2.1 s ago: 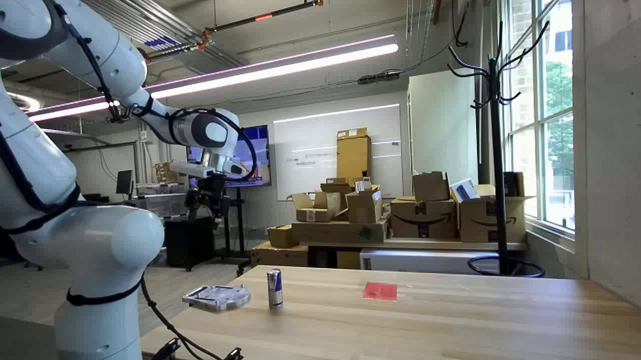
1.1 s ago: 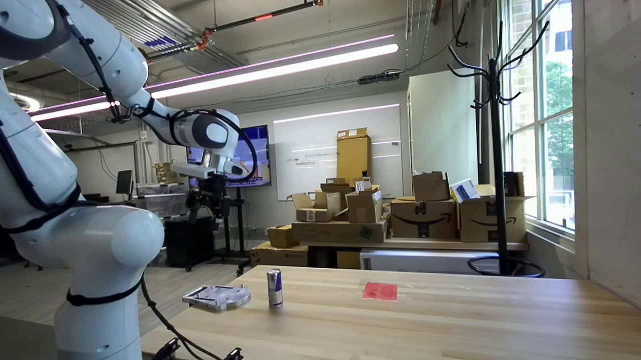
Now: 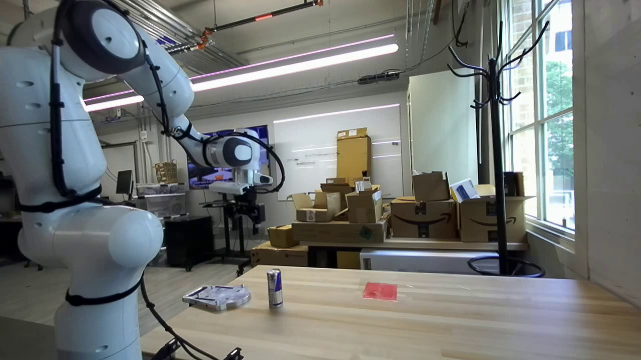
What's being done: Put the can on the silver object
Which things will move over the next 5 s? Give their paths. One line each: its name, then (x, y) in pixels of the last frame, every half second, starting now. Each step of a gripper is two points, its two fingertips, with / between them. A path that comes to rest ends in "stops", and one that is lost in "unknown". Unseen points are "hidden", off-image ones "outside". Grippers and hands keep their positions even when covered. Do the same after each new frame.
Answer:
blue and silver drink can: (274, 288) (274, 288) (274, 288) (274, 288) (274, 288) (274, 288) (274, 288) (274, 288) (272, 283) (269, 275) (265, 266)
gripper: (256, 234)/(235, 231) (269, 241)/(250, 239) (281, 253)/(263, 250) (284, 264)/(266, 261) (283, 270)/(265, 267) (281, 277)/(262, 274) (281, 280)/(262, 277) (281, 281)/(263, 278) (278, 283)/(267, 281) (278, 281)/(267, 279) (271, 263)/(259, 261)

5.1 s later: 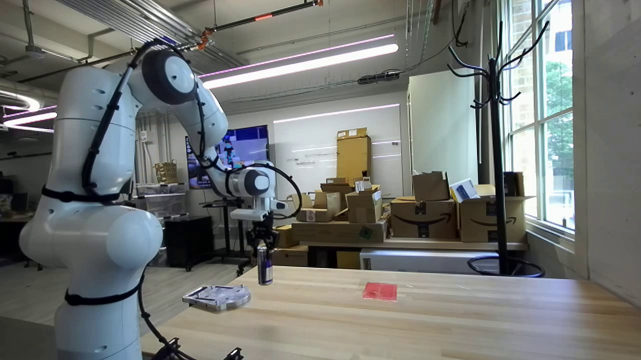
blue and silver drink can: (264, 265) (244, 250) (220, 251) (211, 259) (210, 262) (212, 268) (215, 272) (219, 277) stops
gripper: (269, 260)/(257, 258) (248, 241)/(235, 241) (223, 244)/(209, 245) (216, 252)/(201, 253) (215, 254)/(201, 255) (217, 261)/(203, 262) (222, 265)/(209, 266) (225, 270)/(212, 271) (225, 271)/(212, 272) (228, 269)/(208, 270) (228, 247)/(208, 248)

